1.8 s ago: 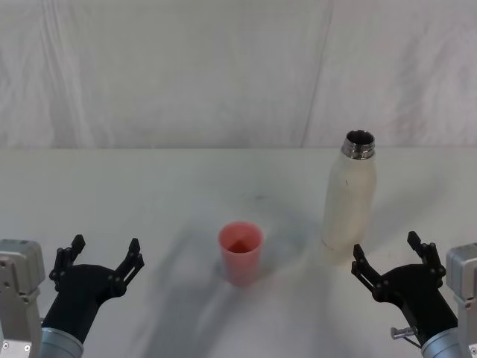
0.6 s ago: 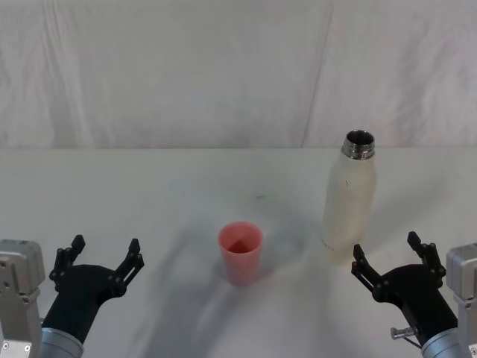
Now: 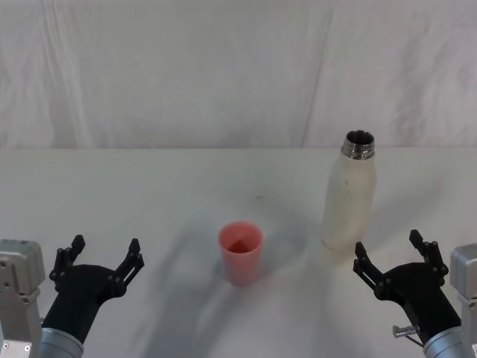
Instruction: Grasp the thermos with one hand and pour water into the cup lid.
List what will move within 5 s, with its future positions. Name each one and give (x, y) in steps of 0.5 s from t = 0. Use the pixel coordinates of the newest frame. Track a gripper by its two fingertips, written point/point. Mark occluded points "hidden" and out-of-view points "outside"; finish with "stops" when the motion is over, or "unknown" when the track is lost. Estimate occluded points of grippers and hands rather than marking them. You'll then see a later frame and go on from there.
robot's right gripper: (359, 233)/(411, 223) (354, 223)/(405, 212) (349, 207)/(398, 194) (342, 197)/(391, 183) (336, 188)/(384, 175) (330, 186)/(377, 173) (331, 185)/(378, 172) (329, 182)/(376, 169) (326, 186)/(371, 173) (326, 188)/(371, 176) (324, 188)/(369, 177)

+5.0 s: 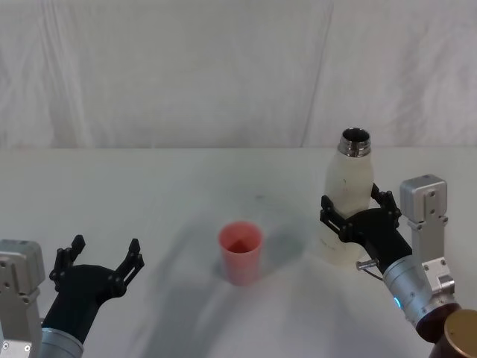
white thermos bottle: (347, 198) (346, 198) (345, 198) (345, 198) (345, 197) (346, 191) (341, 191) (326, 193) (315, 203) (311, 192) (317, 187)
robot's right gripper: (324, 188)/(369, 177) (323, 188)/(367, 177) (323, 188)/(366, 177) (323, 188)/(366, 177) (323, 188)/(366, 177) (324, 180)/(368, 164) (317, 190)/(358, 163) (302, 198)/(338, 163) (291, 211)/(321, 172) (291, 203)/(317, 165) (294, 195)/(317, 158)

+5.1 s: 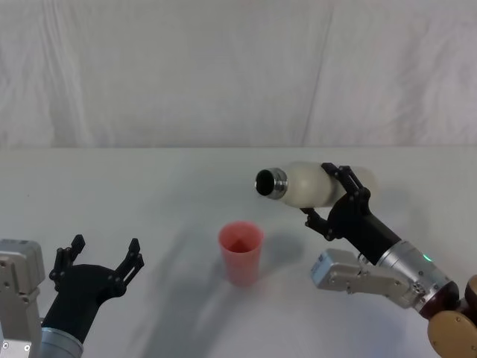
white thermos bottle: (318, 186) (319, 190) (320, 195) (319, 198) (313, 196) (310, 193) (312, 186) stops
robot's right gripper: (297, 195)/(320, 157) (310, 193)/(334, 157) (310, 209)/(332, 172) (298, 209)/(317, 172) (293, 207)/(310, 171) (290, 203)/(305, 167) (293, 198)/(307, 162) (295, 200)/(307, 166) (294, 201)/(304, 168) stops

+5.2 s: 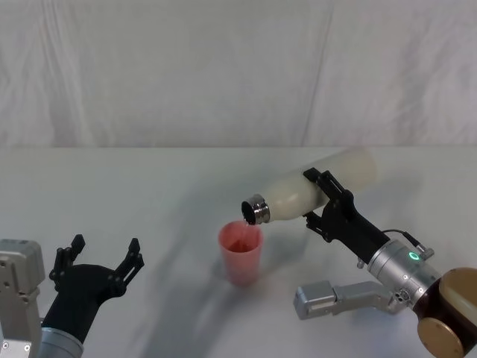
white thermos bottle: (312, 186) (313, 186) (313, 187) (315, 186) (318, 183) (324, 183) (344, 182) (363, 181) (365, 189) (368, 203) (361, 208)
robot's right gripper: (294, 199)/(302, 165) (294, 199)/(302, 166) (295, 200)/(303, 166) (296, 198)/(306, 164) (299, 193)/(313, 157) (297, 195)/(320, 157) (315, 186)/(351, 151) (337, 178)/(380, 153) (342, 182)/(386, 165) (344, 197)/(387, 180) (341, 200)/(384, 185)

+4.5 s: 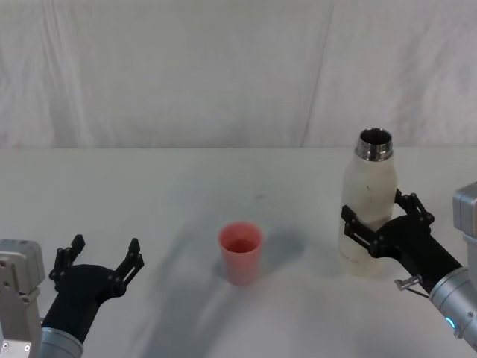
white thermos bottle: (368, 203) (361, 208) (354, 214) (347, 219) (344, 222) (344, 222) (343, 222) (343, 224) (343, 226) stops
robot's right gripper: (344, 197)/(387, 180) (341, 200)/(384, 185) (331, 206)/(373, 189) (323, 211)/(364, 194) (322, 214)/(363, 198) (322, 213)/(363, 197) (321, 214)/(362, 198) (320, 217)/(361, 200) stops

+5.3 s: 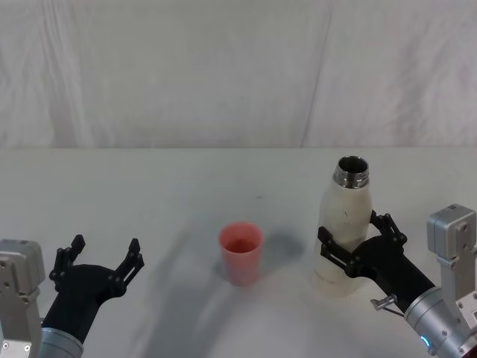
robot's right gripper: (319, 219)/(362, 201) (319, 219)/(362, 201) (326, 225)/(370, 207) (349, 238)/(393, 219) (389, 234)/(437, 218) (416, 207)/(466, 196) (435, 195)/outside (431, 214)/outside (414, 225)/(466, 215) (395, 236)/(445, 223) (378, 240)/(427, 225)

